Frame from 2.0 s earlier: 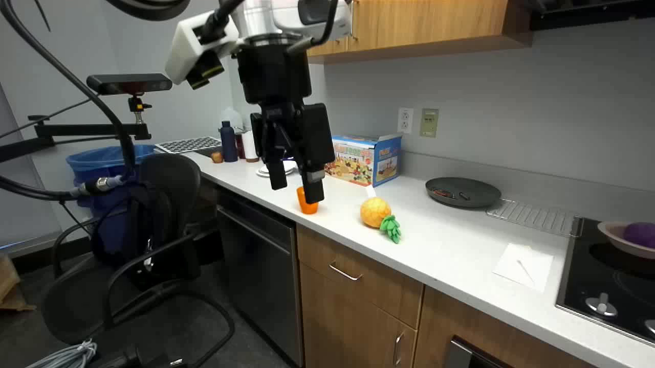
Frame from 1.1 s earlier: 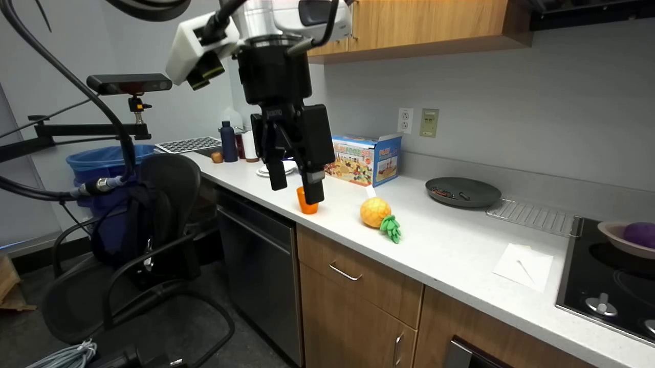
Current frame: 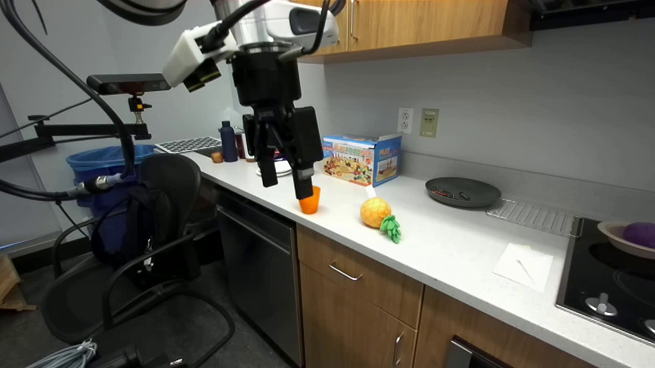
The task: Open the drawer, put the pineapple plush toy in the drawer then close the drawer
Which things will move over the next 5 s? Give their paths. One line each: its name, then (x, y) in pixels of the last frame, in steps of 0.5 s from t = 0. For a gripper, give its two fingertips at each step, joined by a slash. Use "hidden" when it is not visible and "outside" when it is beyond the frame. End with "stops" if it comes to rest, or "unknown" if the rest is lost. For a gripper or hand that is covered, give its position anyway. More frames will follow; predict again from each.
gripper: (305, 196)/(274, 186) (281, 204)/(259, 190) (290, 229)/(277, 210) (291, 225)/(281, 206) (288, 239)/(282, 218) (297, 280)/(297, 255) (312, 291)/(318, 264) (312, 293)/(317, 266) (312, 302)/(318, 275) (324, 300)/(330, 273) (331, 296)/(338, 270)

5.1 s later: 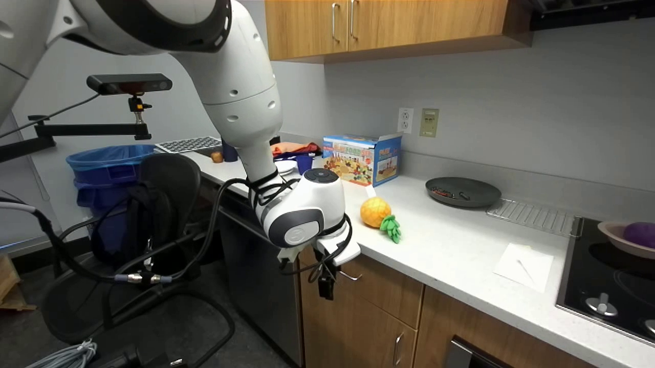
wooden drawer with metal handle: (357, 273) (357, 273) (357, 273) (357, 273) (357, 273) (353, 277) (346, 282) (337, 289) (329, 295) stops
gripper: (330, 298)/(337, 272) (332, 298)/(341, 272) (333, 298)/(343, 273) (333, 298)/(343, 273) (332, 299)/(343, 273) (325, 302)/(338, 277) (303, 317)/(320, 289) (275, 337)/(297, 306) (271, 367)/(295, 331) (322, 333)/(327, 293) (348, 249)/(334, 223)

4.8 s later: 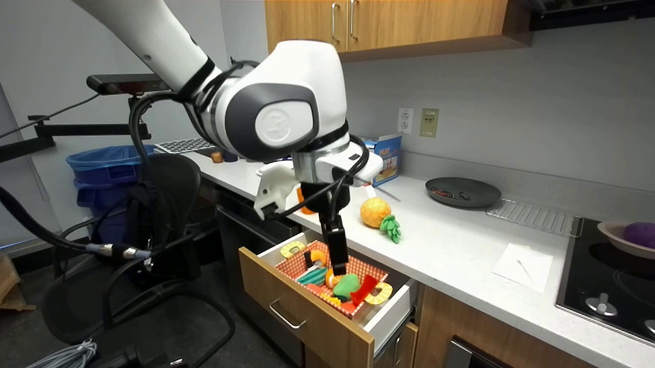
pineapple plush toy: (380, 218) (380, 218) (380, 218) (380, 218) (380, 218) (380, 218) (377, 215) (375, 210) (366, 220) (353, 237) (335, 251)
gripper: (339, 275)/(332, 244) (349, 248)/(334, 222) (354, 233)/(336, 211) (387, 199)/(360, 184) (378, 189)/(350, 178) (391, 210)/(364, 200) (390, 209)/(369, 202) (380, 203)/(373, 201) (369, 212)/(364, 210) (358, 231)/(353, 229) (332, 251)/(327, 249)

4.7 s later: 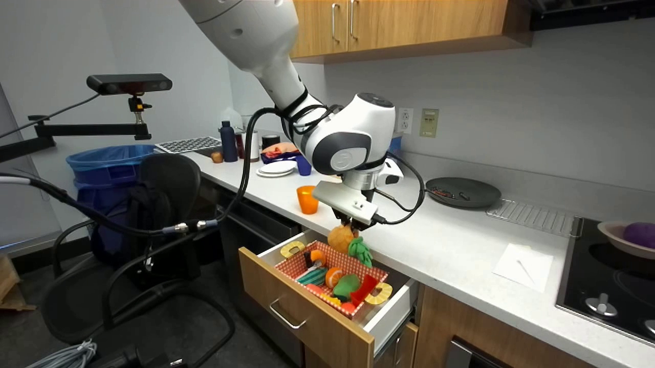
pineapple plush toy: (348, 243) (328, 255) (316, 265) (325, 272) (337, 280) (337, 280) stops
gripper: (352, 236)/(348, 234) (322, 253)/(318, 251) (321, 257)/(318, 254) (329, 262)/(325, 259) (341, 274)/(337, 271) (350, 277)/(332, 267) (352, 268)/(324, 252) (327, 264)/(300, 245) (291, 290)/(269, 264) (287, 311)/(269, 282) (307, 321)/(288, 293)

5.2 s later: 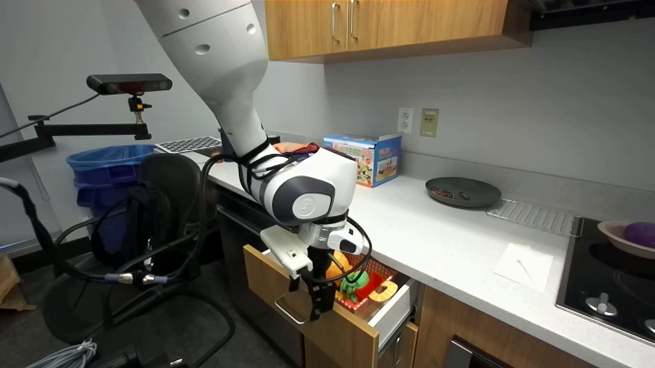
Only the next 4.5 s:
wooden drawer with metal handle: (330, 294) (337, 290) (346, 283) (353, 277) (356, 273) stops
red checkered basket of toy food: (342, 274) (352, 266) (365, 257) (372, 251) hidden hidden hidden hidden hidden hidden
gripper: (313, 319)/(294, 293) (332, 305)/(311, 282) (349, 289)/(327, 269) (361, 273)/(339, 256) (366, 269)/(344, 253) (366, 262)/(343, 246) (367, 222)/(342, 207) (343, 211)/(319, 197) (322, 219)/(298, 203) (320, 220)/(297, 203)

